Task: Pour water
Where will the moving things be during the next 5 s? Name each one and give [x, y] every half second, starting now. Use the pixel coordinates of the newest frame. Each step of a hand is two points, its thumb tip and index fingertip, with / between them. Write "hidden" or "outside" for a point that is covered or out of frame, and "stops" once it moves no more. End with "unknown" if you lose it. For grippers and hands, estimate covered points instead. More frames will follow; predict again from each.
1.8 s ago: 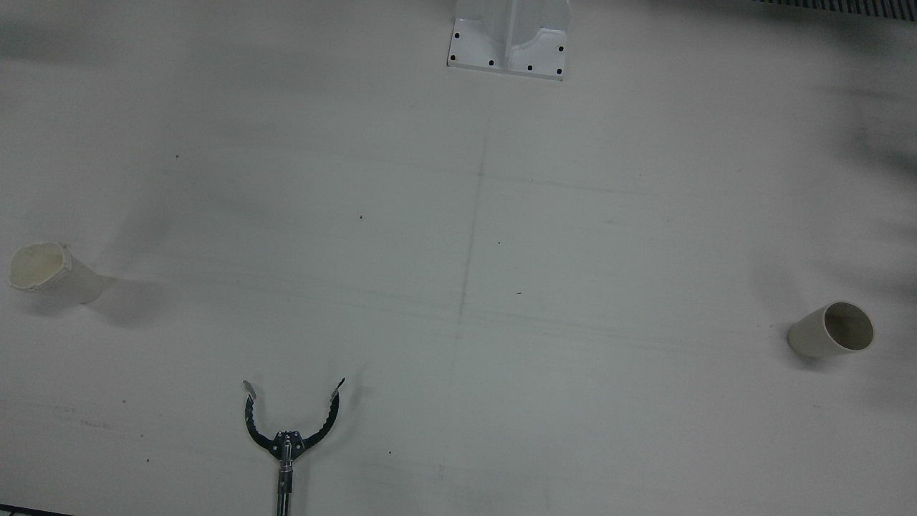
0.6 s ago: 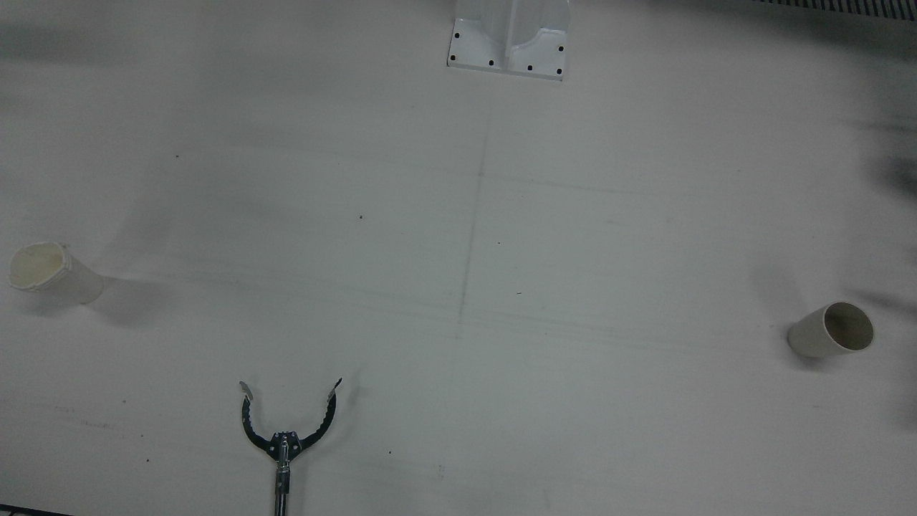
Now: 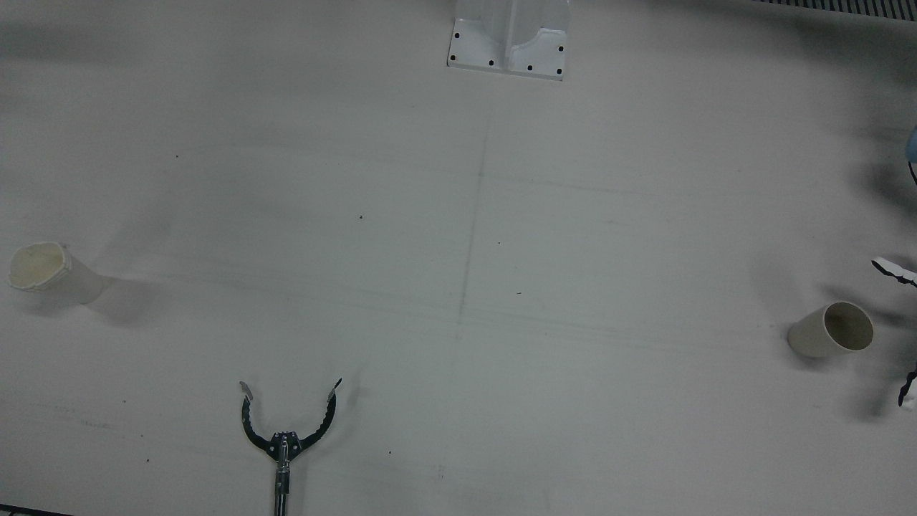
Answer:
round beige paper cup: [831, 331] [831, 331] [831, 331] [829, 330] [828, 331] [830, 330] [835, 325] [839, 320] [841, 316] [846, 313] [854, 312]
right robot hand: [873, 261]/[903, 404] [850, 262]/[880, 404] [828, 262]/[858, 403] [811, 270]/[841, 411] [804, 284]/[826, 380] [801, 294]/[818, 354] [803, 297]/[819, 344] [804, 300]/[820, 334] [804, 297]/[820, 330] [807, 295]/[825, 328] [814, 295]/[834, 328]

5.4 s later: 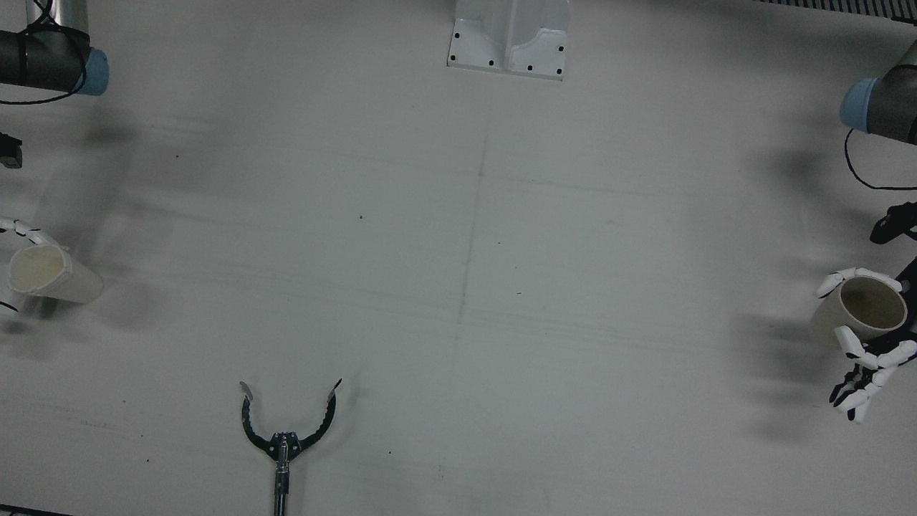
white paper cup with creased rim: [53, 274] [52, 265] [52, 256] [83, 202] [126, 131] [170, 61] [254, 110] [337, 158] hidden hidden hidden
round beige paper cup: [861, 312] [867, 304] [872, 296] [758, 266] [599, 228] [443, 191] [445, 190] [447, 189] [530, 219] [641, 258] [748, 295]
left robot hand: [50, 245]/[20, 310] [62, 236]/[48, 286] [74, 227]/[76, 263] [115, 180]/[123, 210] [166, 118]/[178, 146] [217, 58]/[233, 84] [280, 96]/[301, 138] [342, 135]/[370, 193] outside outside outside
right robot hand: [820, 295]/[840, 328] [827, 288]/[847, 319] [833, 280]/[855, 311] [733, 247]/[738, 280] [594, 204]/[575, 241] [457, 162]/[414, 202] [460, 161]/[415, 201] [463, 159]/[417, 201] [532, 190]/[501, 231] [624, 232]/[615, 272] [715, 271]/[724, 310]

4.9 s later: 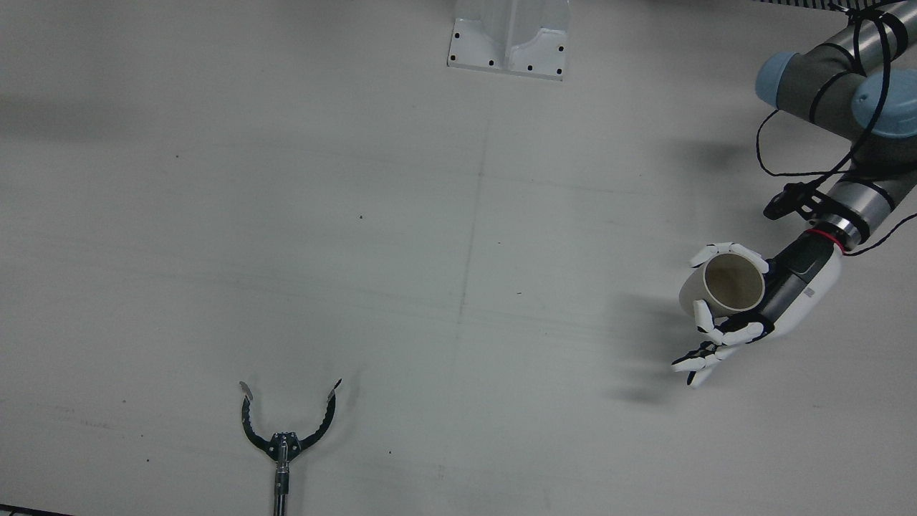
round beige paper cup: [724, 288] [818, 314] [877, 331] [886, 336] stops
right robot hand: [692, 264]/[699, 302] [783, 294]/[799, 331] [842, 313]/[862, 350] [855, 318]/[874, 353] [866, 315]/[885, 366] [874, 300]/[895, 395] [883, 284]/[904, 424] outside outside outside outside

